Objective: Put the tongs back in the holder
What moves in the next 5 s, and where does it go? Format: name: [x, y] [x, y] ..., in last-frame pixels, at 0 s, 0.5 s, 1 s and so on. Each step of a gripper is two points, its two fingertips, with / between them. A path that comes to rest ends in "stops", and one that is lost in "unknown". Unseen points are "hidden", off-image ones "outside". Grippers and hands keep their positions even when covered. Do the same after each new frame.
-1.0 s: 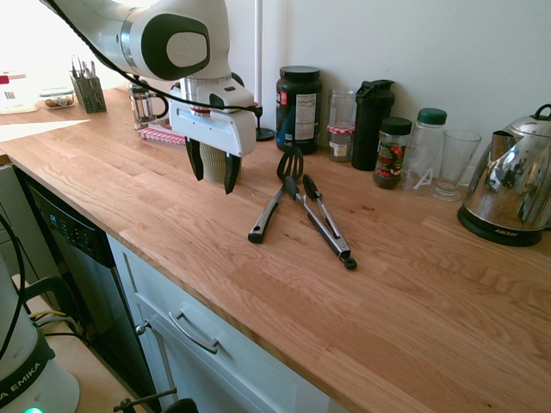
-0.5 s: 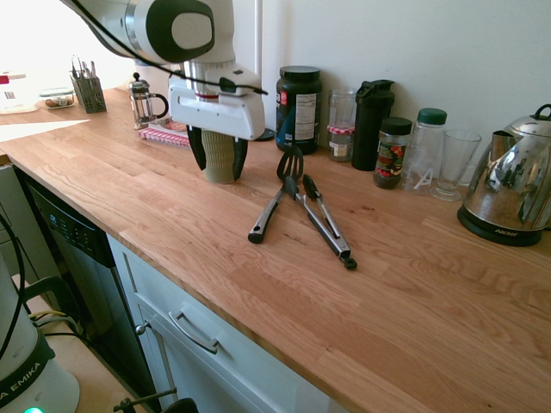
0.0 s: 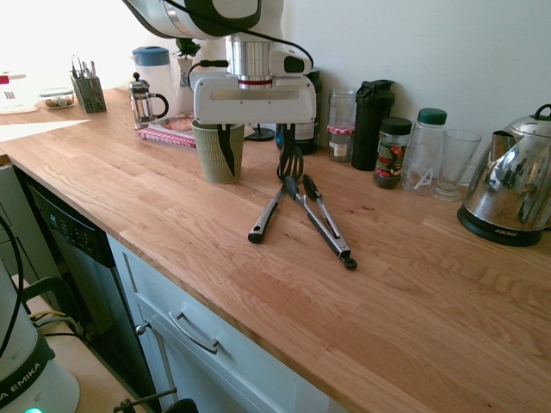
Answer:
metal tongs with black tips: [322, 219] [322, 219] [324, 219] [331, 219] [331, 219] [331, 219] [331, 219] [331, 219] [333, 216] [329, 171] [297, 97]
gripper: [278, 170]/[235, 170] [295, 181]/[255, 185] [305, 192]/[268, 196] [315, 183]/[278, 186] [321, 187]/[284, 189] [327, 196]/[291, 198] [329, 205]/[297, 206] [326, 207]/[305, 208] [321, 208]/[318, 208] [320, 169]/[318, 169] [308, 75]/[307, 75]

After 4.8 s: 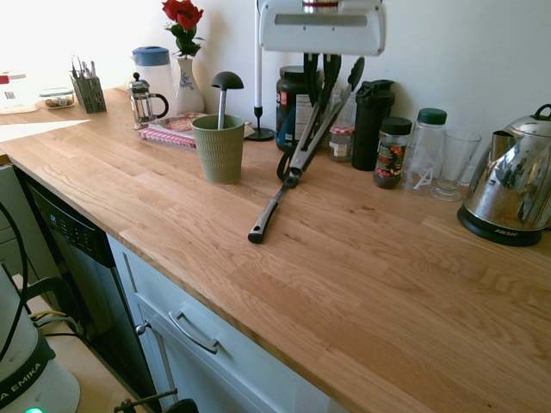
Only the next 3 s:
metal tongs with black tips: [316, 117] [269, 68] [228, 29] [229, 50] [230, 71] [231, 89] [231, 102]
gripper: [320, 110]/[319, 109] [264, 21]/[263, 21] [233, 12]/[232, 12] [231, 34]/[230, 34] [231, 59]/[230, 59] [232, 78]/[231, 78] [231, 95]/[230, 95]

